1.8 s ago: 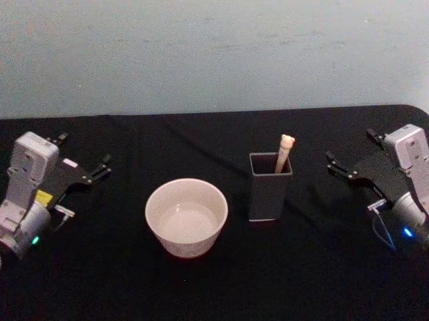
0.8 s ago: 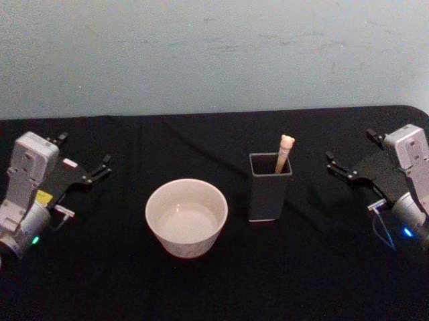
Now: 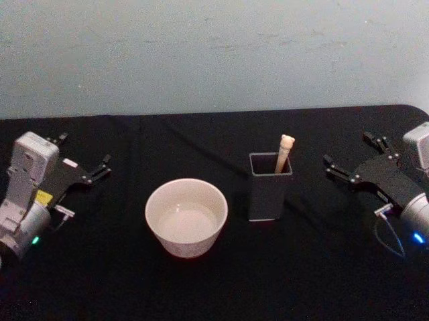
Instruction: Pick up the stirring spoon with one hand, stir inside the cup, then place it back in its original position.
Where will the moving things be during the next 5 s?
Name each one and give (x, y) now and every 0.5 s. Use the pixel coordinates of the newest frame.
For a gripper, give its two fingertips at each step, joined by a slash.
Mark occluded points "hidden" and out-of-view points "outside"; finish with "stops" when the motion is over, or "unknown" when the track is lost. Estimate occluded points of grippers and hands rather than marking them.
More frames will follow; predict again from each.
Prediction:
metal spoon with cream bear handle: (278, 173) (278, 173) (278, 173) (278, 173) (278, 173) (278, 173) (278, 173) (278, 172) (278, 170) (277, 157) (267, 133)
robot's right gripper: (328, 159)/(366, 137) (308, 164)/(344, 141) (280, 159)/(312, 137) (269, 156)/(299, 136) (268, 156)/(298, 136) (270, 153)/(296, 137) (278, 149)/(289, 142) (281, 148)/(288, 143) (280, 146)/(287, 141) (285, 129)/(291, 125) (289, 93)/(296, 88)

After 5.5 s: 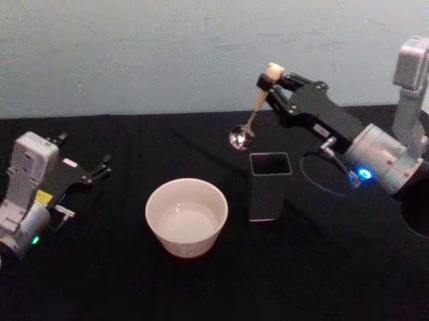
metal spoon with cream bear handle: (256, 109) (216, 138) (202, 176) (187, 190) (178, 201) (188, 196) (198, 191) (189, 196) (175, 203) (181, 185) (199, 185)
robot's right gripper: (264, 79)/(271, 74) (217, 110)/(223, 105) (199, 152)/(204, 145) (181, 175)/(186, 167) (167, 175)/(172, 167) (180, 153)/(185, 146) (196, 161)/(201, 154) (185, 183)/(190, 176) (168, 178)/(173, 171) (175, 158)/(180, 151) (200, 157)/(206, 152)

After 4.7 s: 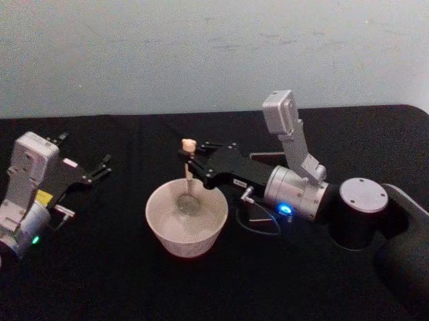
metal spoon with cream bear handle: (189, 178) (206, 189) (190, 210) (178, 204) (190, 184) (200, 190) (187, 210) (189, 191) (204, 187) (200, 191) (200, 178)
robot's right gripper: (184, 153)/(189, 147) (203, 164)/(208, 158) (187, 187)/(192, 180) (167, 181)/(173, 175) (184, 156)/(190, 150) (202, 169)/(207, 162) (182, 196)/(187, 188) (187, 170)/(193, 163) (206, 161)/(212, 155) (203, 177)/(208, 170) (202, 155)/(208, 149)

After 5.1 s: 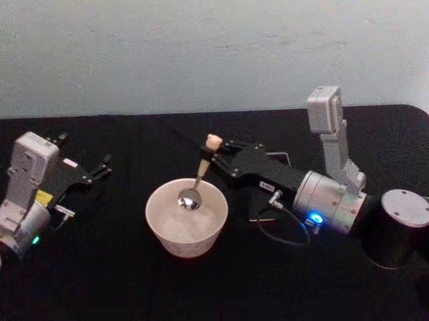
metal spoon with cream bear handle: (200, 173) (224, 139) (248, 120) (276, 124) (290, 130) (289, 146) (284, 164) (281, 171) stops
robot's right gripper: (205, 151)/(211, 145) (234, 113)/(241, 109) (261, 95)/(268, 91) (292, 100)/(299, 96) (305, 106)/(311, 103) (299, 124)/(306, 121) (291, 144)/(298, 140) (287, 151)/(293, 147) stops

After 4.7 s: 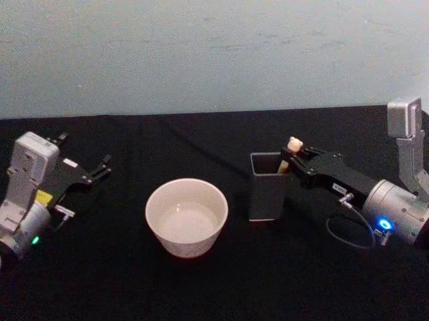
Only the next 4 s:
robot's right gripper: (286, 152)/(293, 149) (283, 153)/(294, 147) (275, 156)/(301, 143) (276, 150)/(307, 132) (318, 112)/(363, 98) (324, 161)/(365, 149) stops

